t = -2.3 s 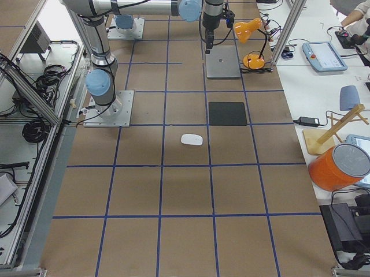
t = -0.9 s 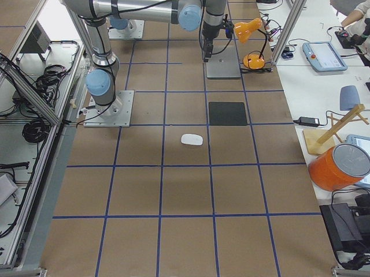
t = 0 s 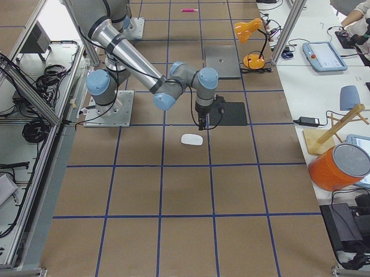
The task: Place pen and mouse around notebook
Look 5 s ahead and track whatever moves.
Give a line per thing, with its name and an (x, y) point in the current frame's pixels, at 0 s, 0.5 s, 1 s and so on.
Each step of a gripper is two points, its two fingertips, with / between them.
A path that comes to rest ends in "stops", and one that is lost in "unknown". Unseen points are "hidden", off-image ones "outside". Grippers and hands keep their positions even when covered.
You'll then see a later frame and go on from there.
white computer mouse: (192, 140) (192, 140) (192, 140) (192, 141) (201, 136) (220, 119) (231, 109) stops
robot's left gripper: outside outside outside/(194, 3) outside/(192, 6) (191, 3)/(191, 9) (191, 7)/(191, 12) (191, 9)/(191, 12) (191, 9)/(191, 10) (193, 4)/(193, 5) (198, 4)/(199, 5) (200, 11)/(201, 12)
robot's right gripper: (200, 117)/(201, 131) (195, 129)/(196, 143) (191, 134)/(192, 148) (191, 137)/(192, 149) (196, 137)/(197, 146) (219, 115)/(222, 124) (231, 105)/(233, 112) (227, 106)/(229, 116) (228, 92)/(231, 104) (215, 51)/(219, 62) (205, 32)/(209, 43)

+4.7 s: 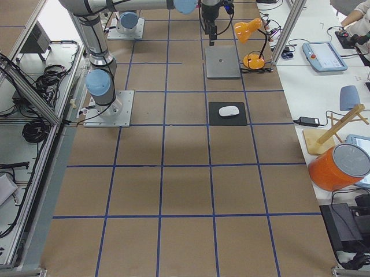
pink pen: hidden (201, 18) (199, 29) (197, 40) (194, 52) (192, 56) (190, 59) (189, 61) stops
robot's left gripper: (199, 6)/(200, 7) (201, 16)/(202, 17) (199, 30)/(201, 31) (199, 42)/(201, 43) (194, 51)/(196, 52) (191, 56)/(193, 57) (188, 58)/(190, 59) (188, 59)/(190, 59) (186, 58)/(192, 60) (189, 45)/(199, 51) (200, 25)/(207, 32)

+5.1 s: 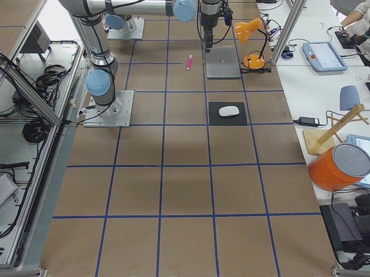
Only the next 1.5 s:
robot's left gripper: (202, 20)/(207, 27) (202, 5)/(204, 12) outside/(198, 1) outside

